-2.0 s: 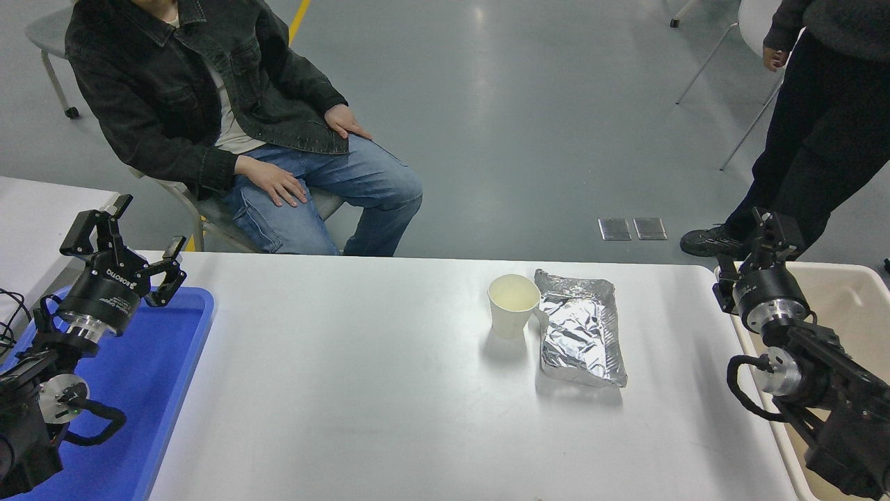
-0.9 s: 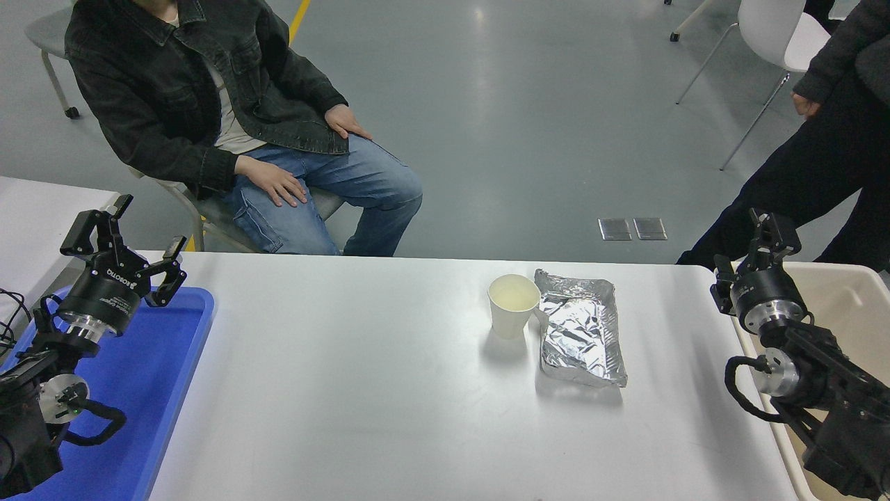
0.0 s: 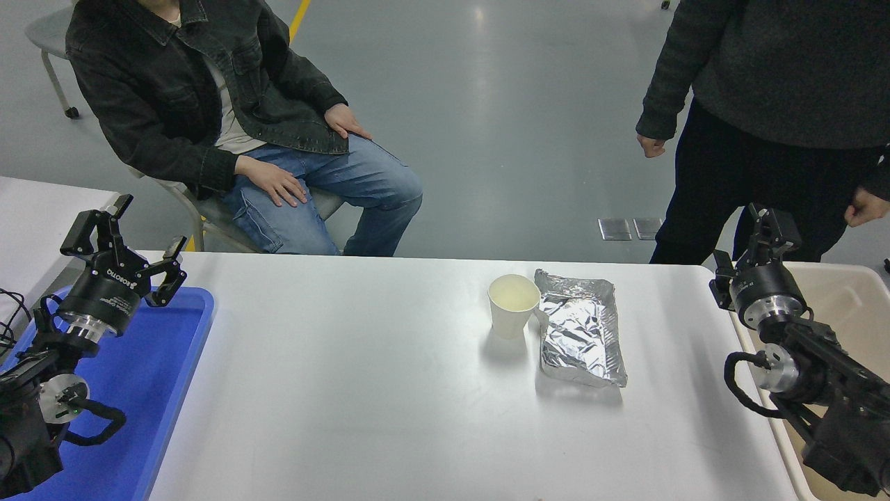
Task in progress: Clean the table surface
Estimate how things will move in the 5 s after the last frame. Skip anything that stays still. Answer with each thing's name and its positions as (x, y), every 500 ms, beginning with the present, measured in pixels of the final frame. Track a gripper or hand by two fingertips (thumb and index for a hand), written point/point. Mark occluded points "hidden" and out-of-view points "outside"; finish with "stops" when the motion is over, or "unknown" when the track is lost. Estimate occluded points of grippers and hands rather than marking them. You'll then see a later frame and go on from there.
white paper cup: (512, 305) (512, 305) (512, 305) (512, 305) (512, 305) (512, 305) (512, 305) (516, 302) (510, 299) (510, 298) (558, 267)
standing person's left hand: (661, 152)/(651, 156) (680, 153)/(670, 157) (703, 161)/(693, 167) (693, 160)/(685, 168) (683, 157)/(676, 170) (679, 160)/(669, 173) (679, 163)/(668, 175) (691, 166)/(679, 178) (694, 166)/(681, 177) (697, 166)/(687, 175) (699, 166)/(691, 174)
standing person's right hand: (848, 216)/(852, 225) (861, 236)/(868, 247) outside (884, 257)/(889, 267) (876, 256)/(883, 269) (871, 256)/(878, 270) (869, 256)/(877, 270) (875, 256)/(882, 269) (877, 256)/(884, 267) (877, 255)/(884, 266) (882, 240)/(887, 252)
robot's right gripper: (757, 203)/(723, 245) (752, 203)/(719, 245) (661, 203)/(650, 247) (555, 202)/(572, 236) (516, 261)/(552, 280) (497, 287)/(540, 299) (508, 295)/(553, 304) (522, 306)/(528, 307) (519, 303)/(519, 303) (519, 302)/(519, 302) (567, 277)/(567, 277)

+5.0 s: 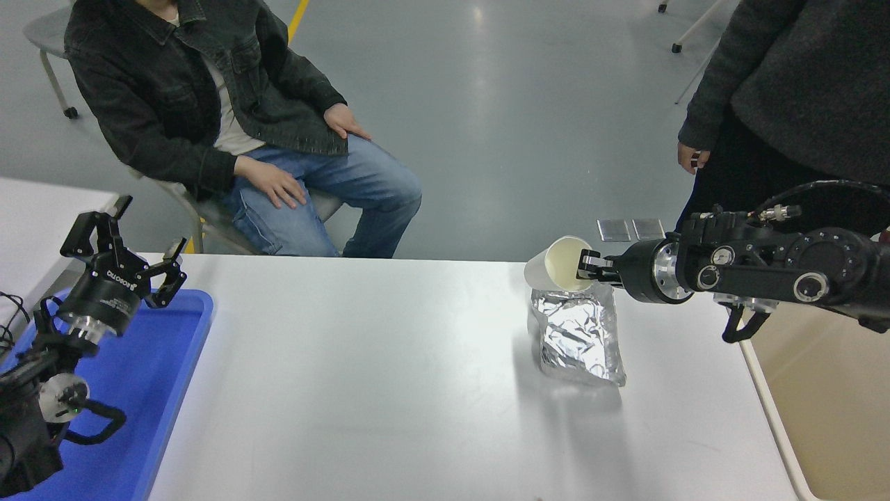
white paper cup: (559, 266) (642, 218) (690, 203) (701, 203) (726, 203) (810, 205) (889, 244) (873, 293) (835, 328) (807, 358) (798, 369)
standing person's left hand: (699, 166)/(691, 174) (699, 165)/(690, 173) (694, 169)/(678, 180) (686, 182)/(649, 202) (687, 187)/(657, 216) (691, 160)/(682, 170) (652, 141)/(640, 153) (604, 104)/(585, 121) (702, 166)/(686, 184) (702, 178)/(690, 193) (675, 208)/(649, 228)
standing person's right hand: (882, 239)/(887, 252) outside outside (879, 249)/(886, 257) outside (863, 238)/(869, 246) (852, 234)/(856, 247) (876, 231)/(881, 244) (883, 222)/(887, 232) (869, 229)/(874, 239) (869, 229)/(875, 239)
robot's right gripper: (571, 274)/(571, 274) (659, 225)/(659, 225) (710, 212)/(710, 212) (719, 213)/(719, 213) (732, 213)/(732, 213) (838, 212)/(838, 212) outside outside (854, 338)/(854, 338) (818, 368)/(818, 368) (805, 369)/(827, 389)

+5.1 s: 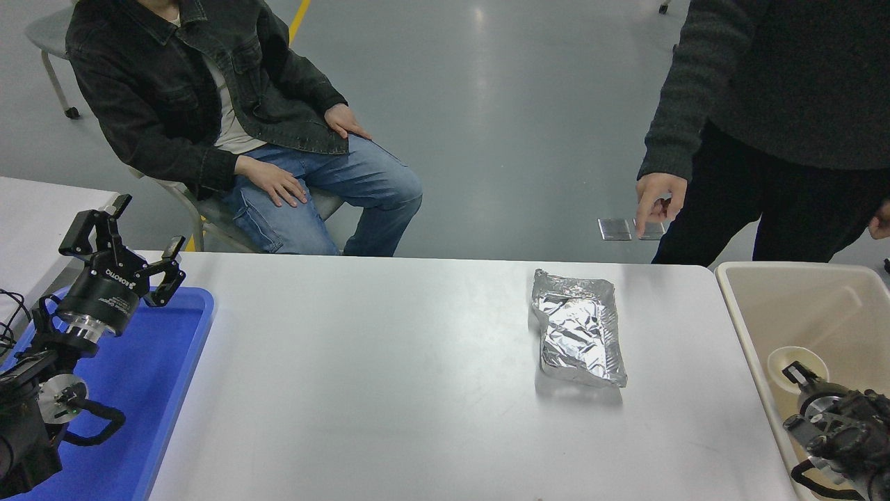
seated person's left hand: (299, 182)/(306, 199) (299, 182)/(306, 199) (299, 182)/(306, 199) (299, 182)/(306, 199) (299, 182)/(306, 199) (299, 182)/(306, 199) (290, 181)/(296, 199) (197, 244)/(186, 258) (246, 247)/(235, 260) (277, 206)/(272, 228) (290, 207)/(281, 217)
seated person's right hand: (345, 136)/(370, 138) (345, 136)/(370, 138) (345, 136)/(370, 138) (345, 136)/(370, 138) (345, 136)/(370, 138) (345, 136)/(370, 138) (342, 128)/(370, 131) (337, 134)/(363, 136) (363, 140)/(389, 140) (429, 149)/(449, 158) (467, 149)/(480, 152)
standing person's left hand: (669, 216)/(640, 237) (679, 249)/(662, 284) (781, 223)/(778, 259) (652, 136)/(646, 146) (634, 137)/(628, 145) (642, 146)/(635, 154) (638, 146)/(629, 149) (641, 137)/(630, 138) (653, 150)/(642, 151) (644, 150)/(634, 146) (637, 148)/(629, 143)
standing person's right hand: (871, 228)/(876, 238) outside (865, 227)/(872, 238) (851, 225)/(857, 234) (793, 219)/(801, 228) (790, 221)/(798, 231) (788, 218)/(799, 228) (771, 213)/(783, 220) (799, 211)/(810, 218) (784, 225)/(796, 232) (787, 225)/(797, 234)
robot's right gripper: (794, 361)/(840, 403) (801, 351)/(844, 395) (811, 331)/(848, 378) (786, 289)/(800, 341) (728, 216)/(715, 268) (666, 203)/(643, 251) (645, 208)/(621, 255) (646, 209)/(623, 256) (641, 210)/(636, 258) (642, 250)/(668, 283) (662, 362)/(703, 369)

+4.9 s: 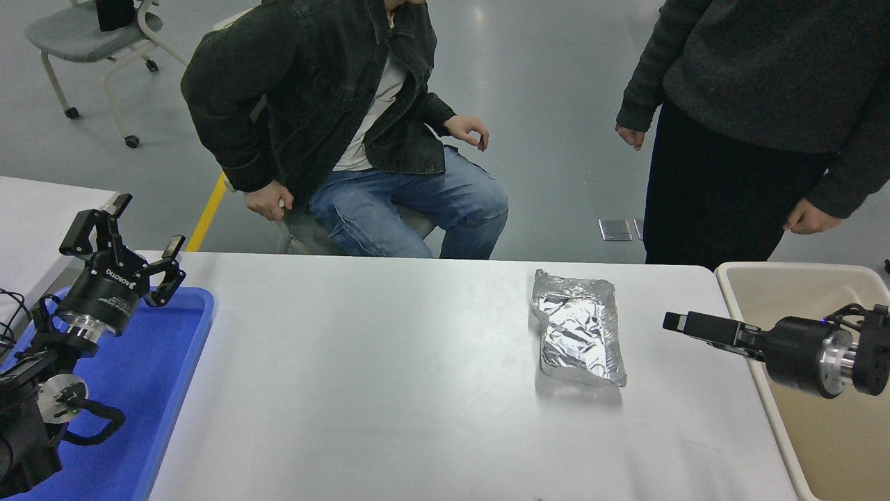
aluminium foil tray: (578, 328) (578, 328) (578, 328) (578, 328) (578, 328) (578, 328) (576, 329) (567, 330) (597, 313) (661, 279) (732, 235)
seated person's left hand: (291, 206)/(281, 217) (288, 210)/(280, 218) (308, 231)/(303, 250) (282, 233)/(281, 252) (285, 232)/(287, 251) (306, 233)/(307, 252) (325, 237)/(326, 255) (338, 250)/(335, 266) (340, 253)/(338, 269) (333, 247)/(331, 264) (316, 235)/(314, 255)
seated person's right hand: (474, 143)/(484, 147) (445, 165)/(467, 168) (395, 166)/(420, 174) (369, 172)/(392, 182) (370, 172)/(391, 182) (386, 170)/(409, 178) (406, 174)/(430, 182) (430, 198)/(457, 208) (437, 207)/(466, 218) (427, 196)/(455, 205) (405, 174)/(432, 184)
standing person's left hand: (638, 147)/(630, 143) (634, 150)/(627, 142) (634, 150)/(627, 142) (632, 148)/(625, 141) (630, 150)/(623, 143) (628, 155)/(620, 150) (628, 161)/(618, 157) stops
standing person's right hand: (786, 225)/(797, 234) (793, 225)/(798, 234) (791, 224)/(798, 231) (788, 223)/(794, 231) (787, 225)/(794, 234) (792, 229)/(799, 237) (800, 229)/(807, 239) (804, 227)/(810, 238) (798, 225)/(805, 236) (797, 221)/(805, 231) (802, 217)/(811, 225)
robot's right gripper: (660, 325)/(699, 338) (672, 447)/(715, 443) (653, 380)/(694, 386) (634, 346)/(673, 360) (601, 347)/(636, 361) (587, 347)/(619, 359) (596, 354)/(596, 354) (593, 359)/(593, 359) (606, 349)/(606, 349) (688, 313)/(688, 313) (769, 269)/(769, 269)

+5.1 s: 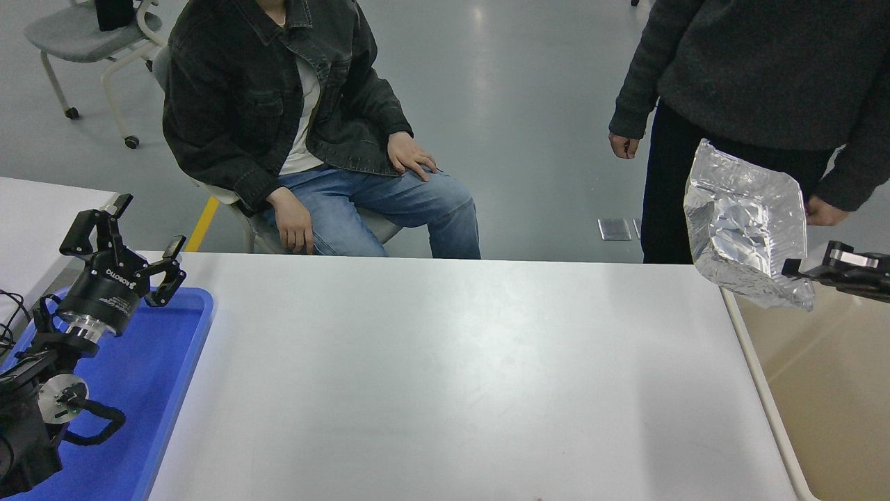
aluminium foil tray: (747, 225) (767, 212) (804, 206) (865, 207) (882, 259) (846, 291) (819, 318) (816, 333) hidden hidden hidden
seated person's left hand: (311, 232)/(310, 253) (287, 221)/(285, 241) (275, 218)/(274, 239) (268, 216)/(268, 238) stops
seated person's right hand: (400, 170)/(427, 180) (380, 164)/(403, 175) (368, 163)/(389, 174) (360, 161)/(381, 173) (353, 161)/(373, 173) stops
standing person's right hand: (804, 216)/(812, 224) (824, 214)/(833, 224) outside outside (808, 218)/(815, 228) (807, 218)/(814, 228) (806, 218)/(814, 226) (805, 218)/(814, 226) (805, 219)/(813, 228) stops
robot's right gripper: (778, 265)/(778, 265) (801, 253)/(801, 253) (828, 247)/(828, 247) outside outside (867, 329)/(867, 329) (827, 354)/(827, 354) (816, 372)/(819, 374) (803, 354)/(851, 395) (811, 331)/(855, 373) (785, 279)/(809, 327)

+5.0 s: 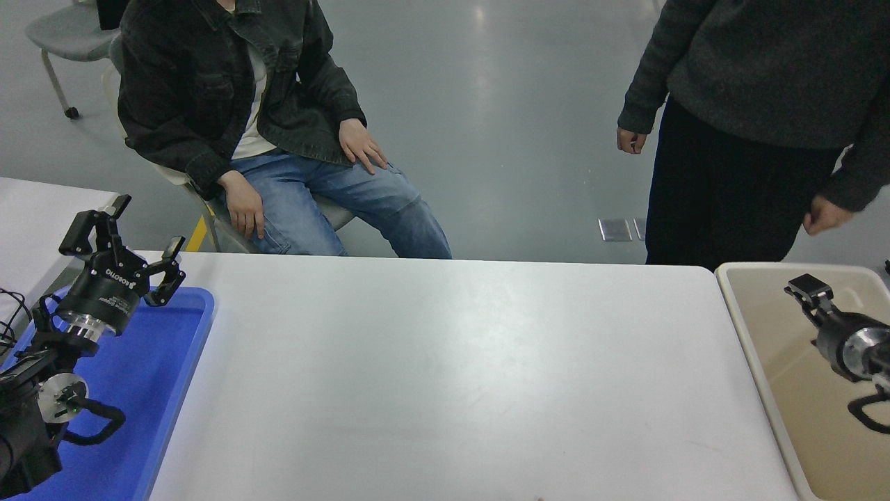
robot's right gripper: (786, 280)/(810, 329) (727, 235)/(739, 286) (679, 218)/(676, 272) (686, 201)/(662, 252) (688, 218)/(660, 265) (681, 229)/(658, 276) (644, 275)/(652, 316) (621, 382)/(652, 397) outside/(654, 491) outside outside

